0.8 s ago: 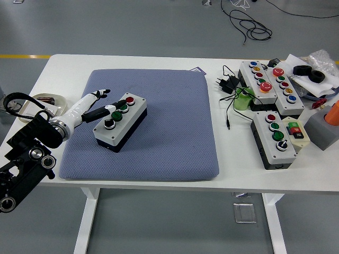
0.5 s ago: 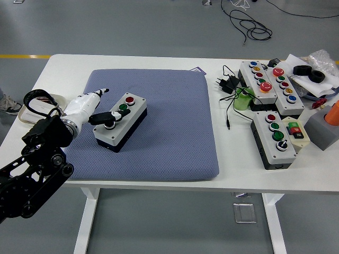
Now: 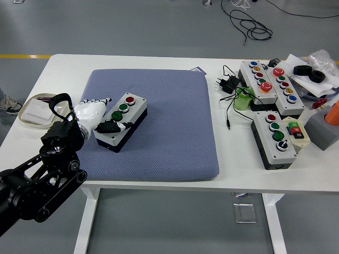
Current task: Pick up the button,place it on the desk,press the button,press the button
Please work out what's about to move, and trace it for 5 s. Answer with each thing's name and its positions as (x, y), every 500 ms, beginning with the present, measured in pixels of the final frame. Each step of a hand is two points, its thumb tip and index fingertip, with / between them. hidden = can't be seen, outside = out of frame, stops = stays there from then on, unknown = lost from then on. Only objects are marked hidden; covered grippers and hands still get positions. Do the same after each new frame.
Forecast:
grey push-button control box: (120, 122) (120, 122) (117, 120) (141, 121) (162, 127) (160, 142) (159, 135) (156, 133) stops
white five-fingered robot hand: (132, 124)/(111, 99) (130, 129)/(111, 102) (121, 129)/(103, 105) (141, 132)/(132, 104) (158, 139)/(158, 107) (156, 153)/(159, 124) (155, 144)/(167, 110) (147, 141)/(168, 108) (155, 137)/(178, 98) (149, 135)/(167, 112) (147, 136)/(162, 122)

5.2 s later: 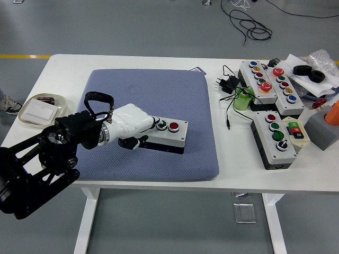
white five-fingered robot hand: (147, 137)/(162, 125) (148, 138)/(164, 125) (147, 135)/(160, 120) (152, 131)/(167, 117) (157, 135)/(174, 123) (157, 140)/(174, 129) (156, 126)/(172, 112) (142, 88)/(145, 65) (101, 61)/(94, 37) (59, 52)/(67, 45) (48, 46)/(61, 46)

